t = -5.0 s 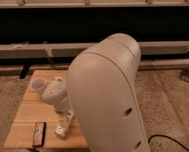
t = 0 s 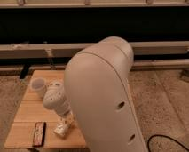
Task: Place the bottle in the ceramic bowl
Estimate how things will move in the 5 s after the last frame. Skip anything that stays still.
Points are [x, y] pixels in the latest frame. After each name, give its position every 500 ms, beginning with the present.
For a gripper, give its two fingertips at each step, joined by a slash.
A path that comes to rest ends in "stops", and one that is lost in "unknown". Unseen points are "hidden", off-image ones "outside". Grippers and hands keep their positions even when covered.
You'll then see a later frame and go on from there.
robot's right gripper: [70, 122]/[61, 113] [71, 123]/[63, 114] [73, 125]/[62, 113] [73, 124]/[64, 115] [74, 126]/[64, 114] [75, 127]/[64, 114] [78, 128]/[63, 112] [79, 127]/[63, 111] [80, 127]/[64, 111] stops

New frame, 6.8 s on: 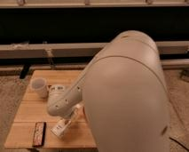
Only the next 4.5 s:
white labeled bottle: [66, 123] [65, 118] [65, 116] [65, 116] [69, 115] [82, 112] [92, 112] [98, 112] stops
robot's right gripper: [68, 118]/[67, 117] [68, 111]/[67, 111] [69, 109]/[67, 108] [68, 109]/[67, 108] [71, 109]/[70, 108] [83, 107]/[82, 106] [91, 108]/[90, 107] [100, 108]/[99, 107] [103, 111]/[97, 104] [108, 115]/[93, 99]

